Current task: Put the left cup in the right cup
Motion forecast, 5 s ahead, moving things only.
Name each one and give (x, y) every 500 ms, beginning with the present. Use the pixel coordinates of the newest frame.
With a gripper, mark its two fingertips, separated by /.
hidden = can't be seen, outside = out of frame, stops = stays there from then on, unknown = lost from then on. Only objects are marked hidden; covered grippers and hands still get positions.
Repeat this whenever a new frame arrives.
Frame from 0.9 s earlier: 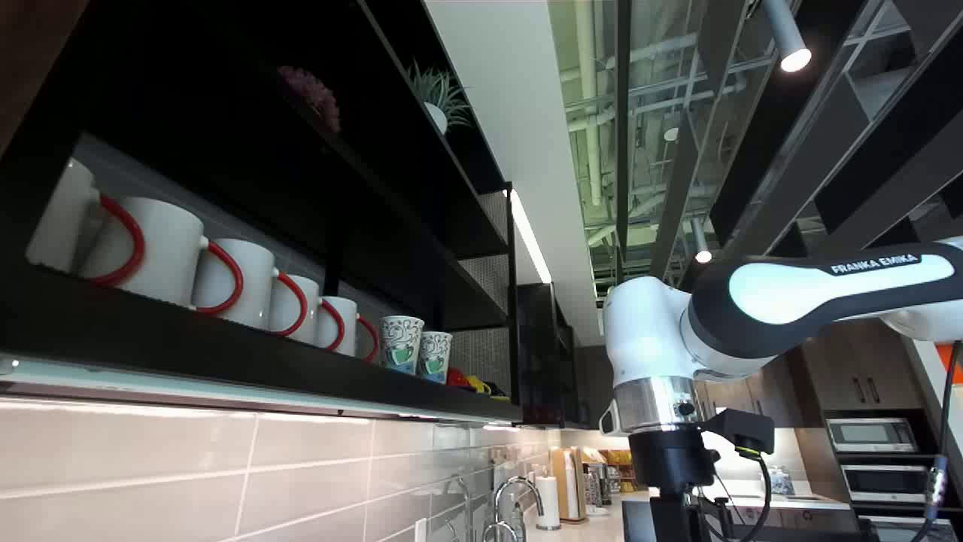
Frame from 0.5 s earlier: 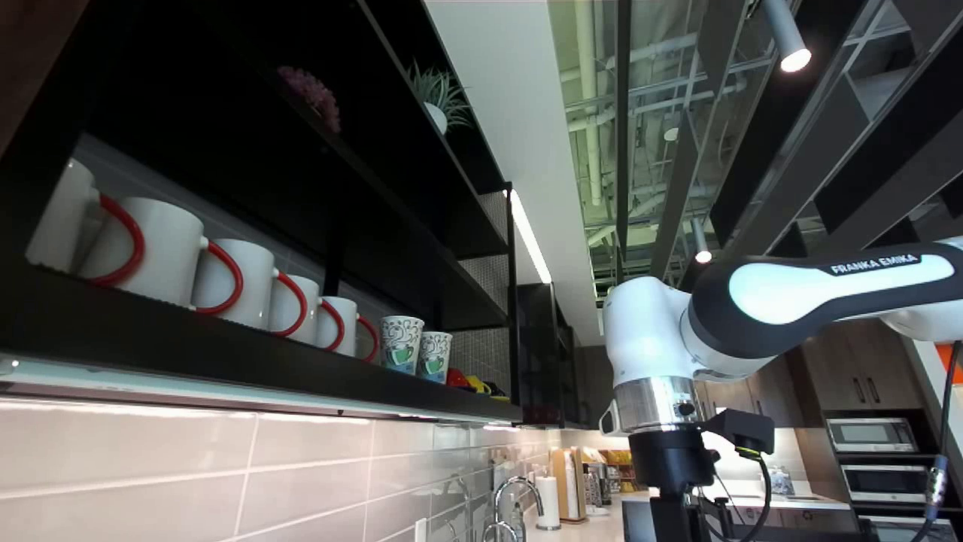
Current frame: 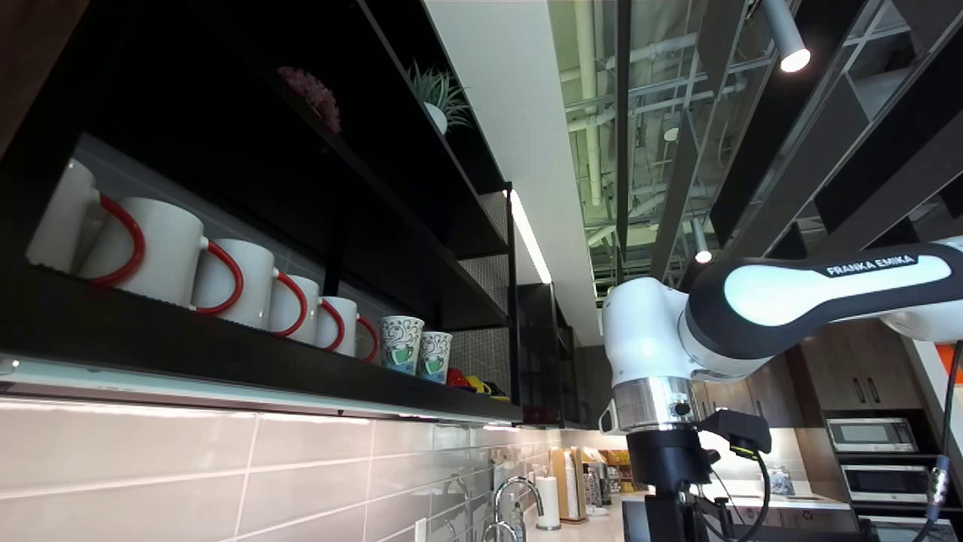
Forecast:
patterned paper cup: (400, 346) (400, 346) (400, 346) (400, 346) (400, 346) (400, 346) (400, 346) (400, 346) (400, 346) (400, 344) (406, 324)
gripper: outside (633, 454)/(604, 455) (572, 374)/(543, 372) (566, 367)/(536, 362) (527, 332)/(498, 317) (481, 332)/(451, 313) (458, 327)/(428, 306) (445, 330)/(414, 307) (432, 342)/(406, 324) (423, 335)/(414, 328) (426, 319)/(425, 318)

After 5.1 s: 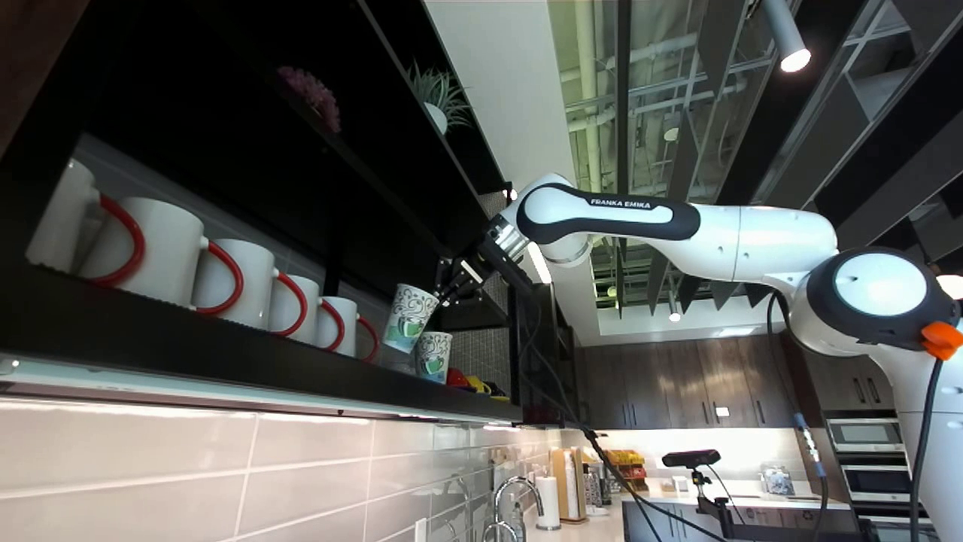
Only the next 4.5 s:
patterned paper cup: (408, 318) (429, 284) (447, 289) (449, 300) (442, 309) (443, 312) (443, 323) (434, 348) stops
gripper: (431, 310)/(429, 308) (452, 276)/(450, 275) (469, 281)/(467, 280) (471, 292)/(469, 291) (464, 300)/(463, 299) (464, 303)/(462, 302) (467, 306)/(466, 305) (470, 311)/(459, 304) (479, 311)/(451, 293) (496, 304)/(465, 285)

